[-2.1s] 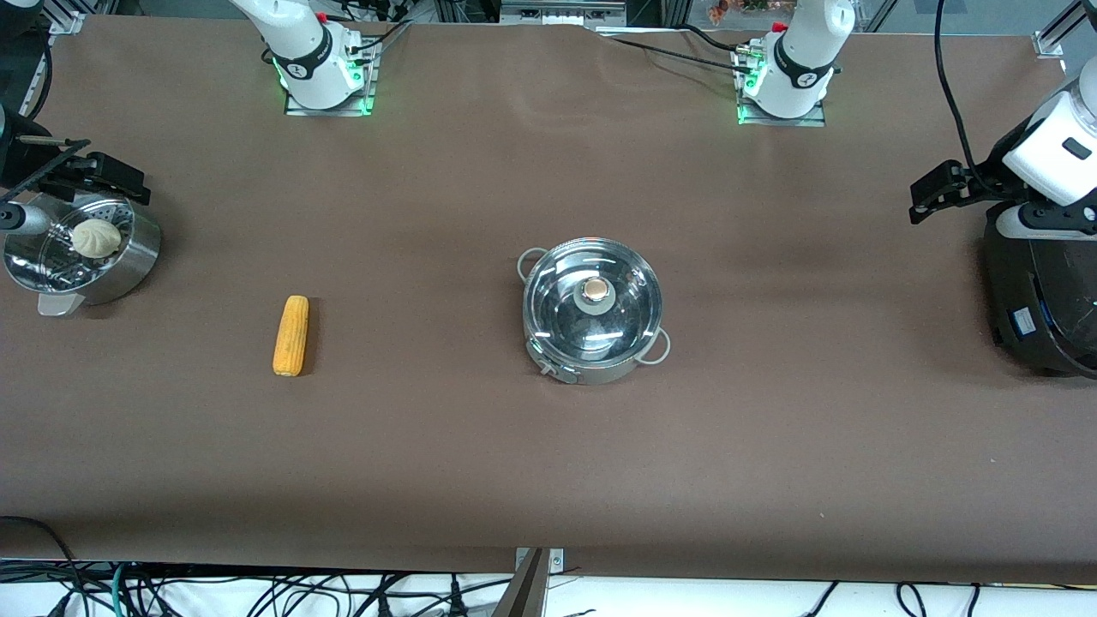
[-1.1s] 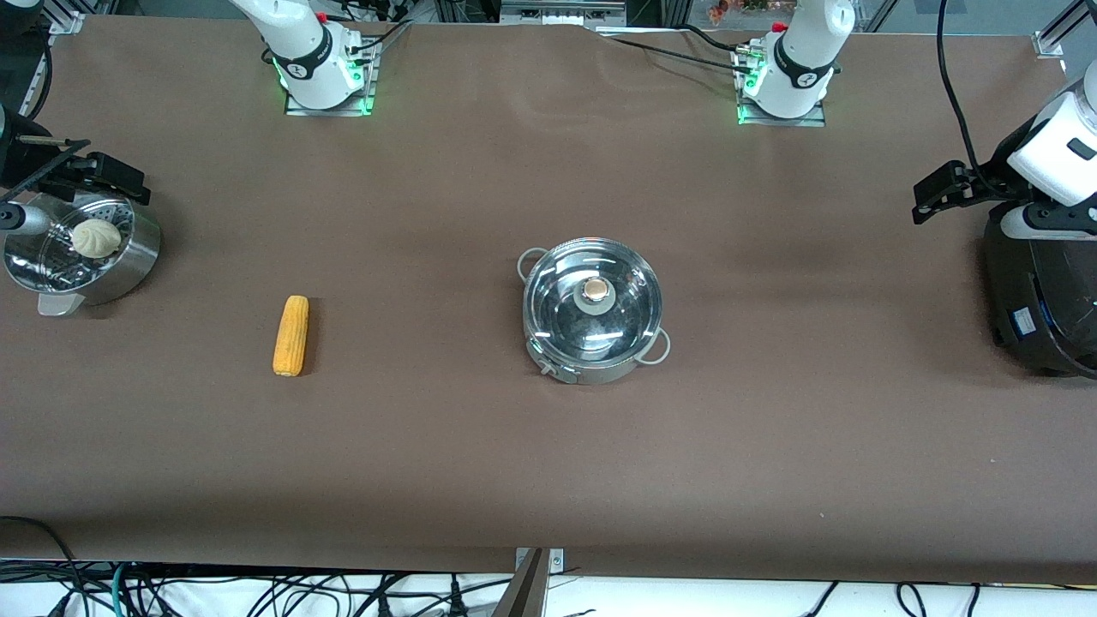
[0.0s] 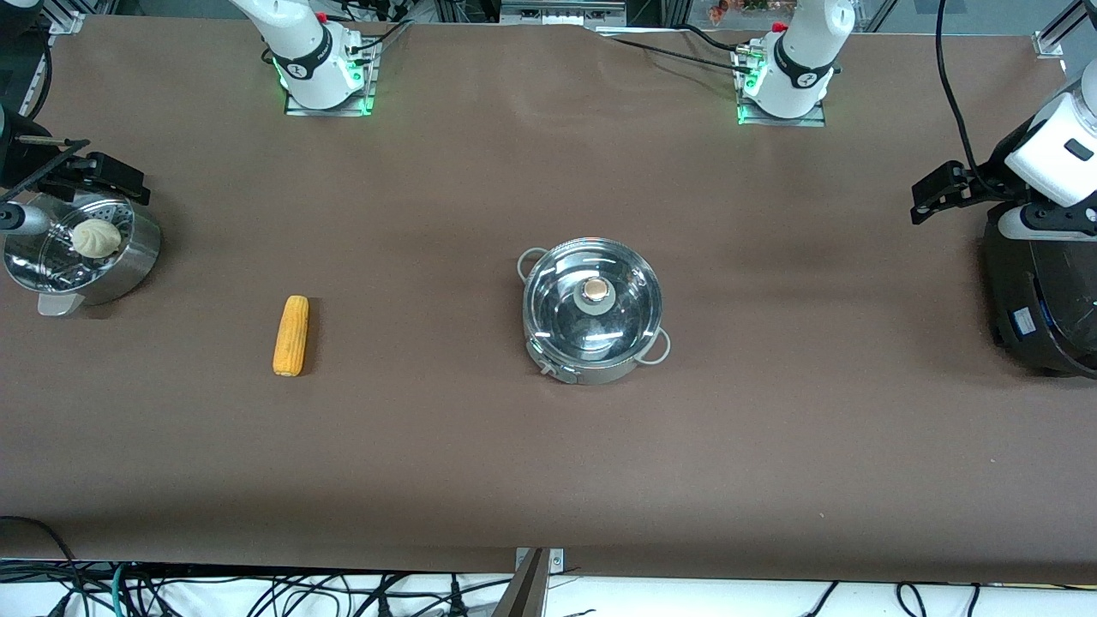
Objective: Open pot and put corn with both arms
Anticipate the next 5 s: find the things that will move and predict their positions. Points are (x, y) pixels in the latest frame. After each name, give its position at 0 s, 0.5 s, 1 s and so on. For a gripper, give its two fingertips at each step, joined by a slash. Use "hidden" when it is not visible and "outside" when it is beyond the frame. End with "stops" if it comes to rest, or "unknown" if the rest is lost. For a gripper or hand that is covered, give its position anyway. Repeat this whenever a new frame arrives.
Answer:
yellow corn cob: (291, 336) (291, 336) (291, 336) (291, 336) (291, 336) (291, 336) (291, 336) (291, 336) (291, 335) (284, 327) (277, 319)
glass pot lid with knob: (593, 300) (593, 300) (593, 300) (593, 300) (593, 300) (593, 300) (593, 300) (593, 300) (596, 299) (621, 288) (646, 277)
robot's left gripper: (916, 217)/(987, 219) (834, 211)/(900, 222) (699, 233)/(756, 257) (622, 264)/(676, 285) (570, 276)/(624, 287) (564, 285)/(616, 296) (561, 281)/(611, 292) (563, 283)/(613, 293) (571, 287)/(606, 294) (578, 289)/(605, 294) (589, 268)/(617, 274)
robot's right gripper: (75, 195)/(144, 198) (70, 195)/(139, 198) (91, 221)/(157, 224) (144, 282)/(202, 284) (212, 331)/(263, 332) (251, 346)/(297, 346) (266, 351)/(310, 351) (270, 346)/(313, 346) (271, 342)/(310, 341) (282, 342)/(302, 342) (268, 341)/(284, 341)

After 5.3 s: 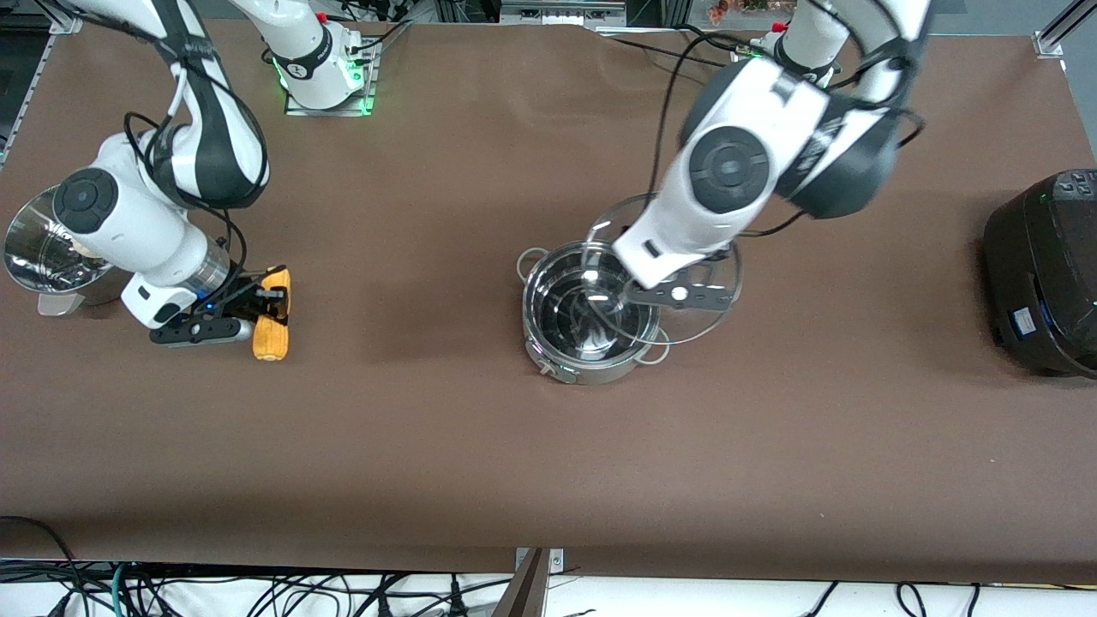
yellow corn cob: (272, 314) (372, 294) (471, 275) (549, 262) (571, 267) (593, 272) (588, 290) (583, 302) stops
glass pot lid with knob: (662, 271) (745, 286) (827, 302) (883, 317) (864, 330) (845, 342) stops
robot's left gripper: (646, 254)/(677, 258) (749, 246)/(784, 249) (890, 271)/(926, 276) (884, 315)/(915, 319) (862, 331)/(889, 335) (840, 339)/(865, 342) (841, 337)/(867, 340) (832, 339)/(878, 346) (847, 335)/(899, 344) (890, 284)/(954, 296) (925, 250)/(995, 254)
robot's right gripper: (264, 323)/(281, 322) (355, 291)/(373, 290) (462, 270)/(480, 269) (545, 263)/(563, 263) (568, 274)/(586, 274) (585, 275)/(601, 275) (576, 294)/(593, 295) (574, 306)/(591, 306) (555, 307)/(600, 309) (544, 297)/(595, 297) (449, 307)/(507, 309)

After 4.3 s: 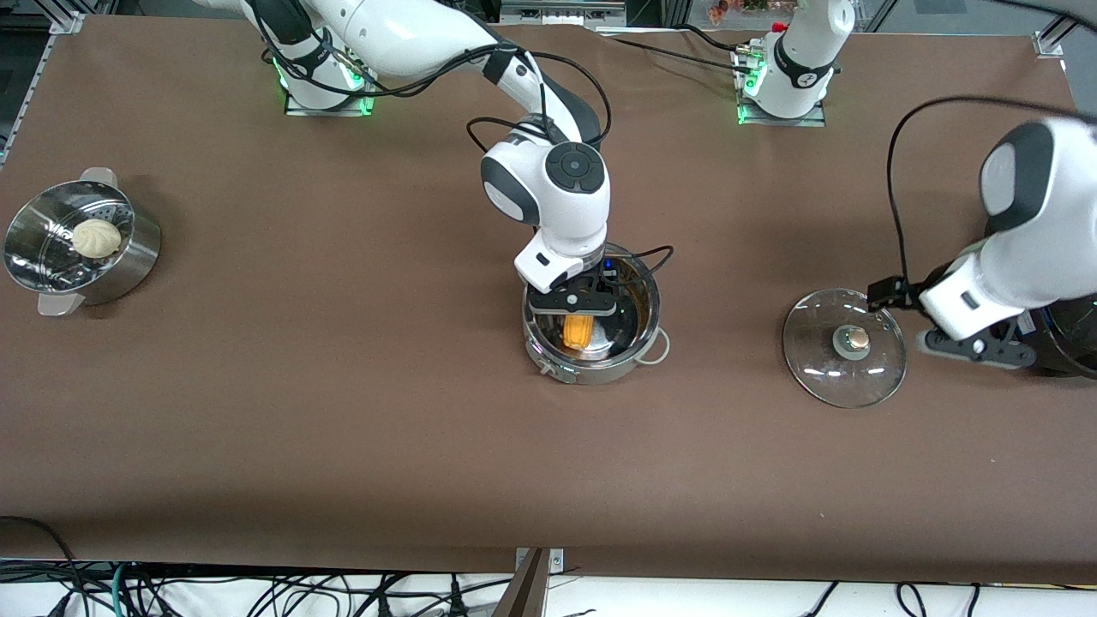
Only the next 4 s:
robot's left gripper: (874, 304)/(933, 315) (918, 260)/(988, 268) (914, 240)/(983, 245) (916, 231)/(986, 235) stops
robot's right gripper: (547, 301)/(597, 303) (500, 300)/(555, 301) (334, 319)/(397, 323) (189, 323)/(255, 332) (98, 294)/(165, 302) (53, 257)/(119, 268) (68, 205)/(133, 215) (83, 208)/(147, 208) (81, 207)/(145, 207)

